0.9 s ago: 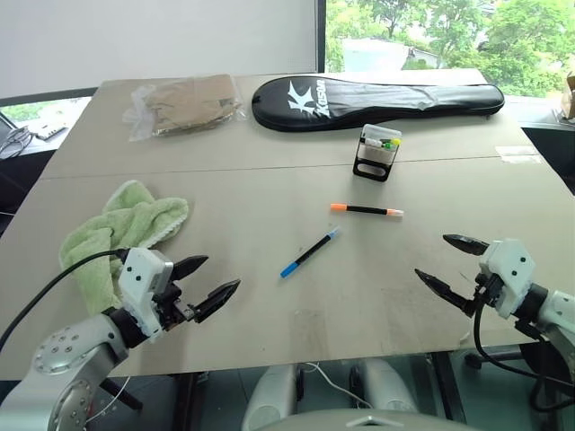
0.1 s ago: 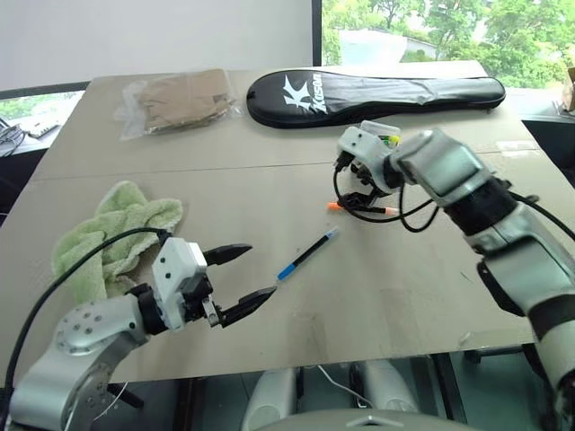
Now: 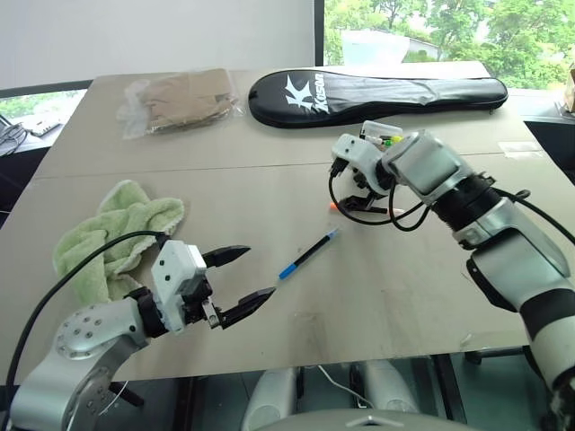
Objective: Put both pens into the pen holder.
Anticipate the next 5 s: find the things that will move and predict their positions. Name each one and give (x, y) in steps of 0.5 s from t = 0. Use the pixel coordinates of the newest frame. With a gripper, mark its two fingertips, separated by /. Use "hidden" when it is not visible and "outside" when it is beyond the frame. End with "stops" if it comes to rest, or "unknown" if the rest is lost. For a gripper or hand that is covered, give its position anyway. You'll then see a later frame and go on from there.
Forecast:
black pen with orange cap: (366, 210) (360, 141) (355, 68) (357, 95) (358, 116) (366, 140) (377, 153) stops
black pen with blue cap: (309, 253) (305, 253) (301, 252) (301, 252) (301, 252) (301, 252) (310, 246) (327, 227) (332, 215) (402, 93) (400, 96)
left gripper: (251, 248)/(276, 288) (254, 224)/(284, 259) (261, 200)/(295, 233) (264, 194)/(298, 229) (257, 186)/(292, 220) (265, 215)/(294, 246) (290, 245)/(301, 259) (307, 236)/(312, 244) (306, 221)/(316, 233) (280, 178)/(303, 198) (273, 166)/(300, 187)
right gripper: (347, 200)/(341, 209) (349, 119)/(342, 127) (354, 37)/(346, 41) (356, 64)/(347, 70) (361, 75)/(341, 89) (383, 105)/(353, 134) (386, 180)/(357, 206) (363, 211)/(344, 224) (340, 192)/(331, 198) (408, 66)/(398, 69) (404, 72)/(394, 75)

